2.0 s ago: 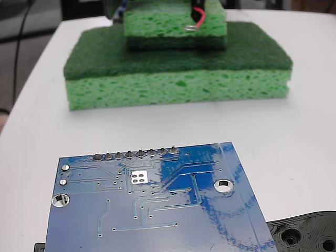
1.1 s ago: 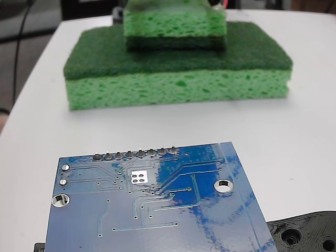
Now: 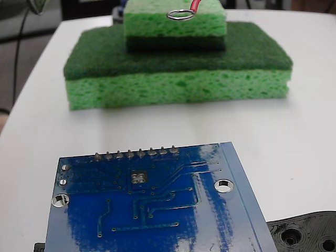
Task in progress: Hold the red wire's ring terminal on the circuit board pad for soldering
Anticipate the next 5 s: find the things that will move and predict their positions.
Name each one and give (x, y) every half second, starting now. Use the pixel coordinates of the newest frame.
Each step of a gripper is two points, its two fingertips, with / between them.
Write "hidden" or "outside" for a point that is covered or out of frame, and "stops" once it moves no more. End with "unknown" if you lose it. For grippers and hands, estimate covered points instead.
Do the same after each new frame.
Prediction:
red wire with ring terminal: (189, 6) (162, 57) (159, 100) (162, 118) (162, 127) (156, 134) (154, 141) stops
soldering iron: hidden hidden hidden hidden hidden hidden hidden hidden (231, 134) (234, 144) (236, 152)
black robot gripper: (39, 14)/(183, 0) (16, 66)/(157, 38) (18, 104)/(152, 72) (25, 120)/(155, 87) (29, 127)/(155, 95) (27, 133)/(150, 101) (27, 139)/(148, 107) stops

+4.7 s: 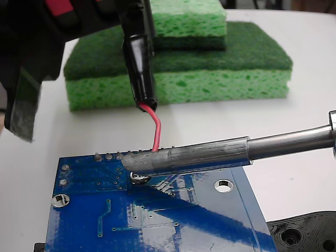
red wire with ring terminal: (154, 143) (155, 143) (155, 143) (155, 143) hidden hidden hidden hidden (218, 13) (206, 22) (211, 22)
black robot gripper: (28, 141)/(148, 110) (28, 141)/(148, 110) (28, 141)/(148, 109) (28, 141)/(149, 109) outside outside outside outside (123, 12)/(212, 12) (115, 23)/(202, 23) (119, 23)/(205, 23)

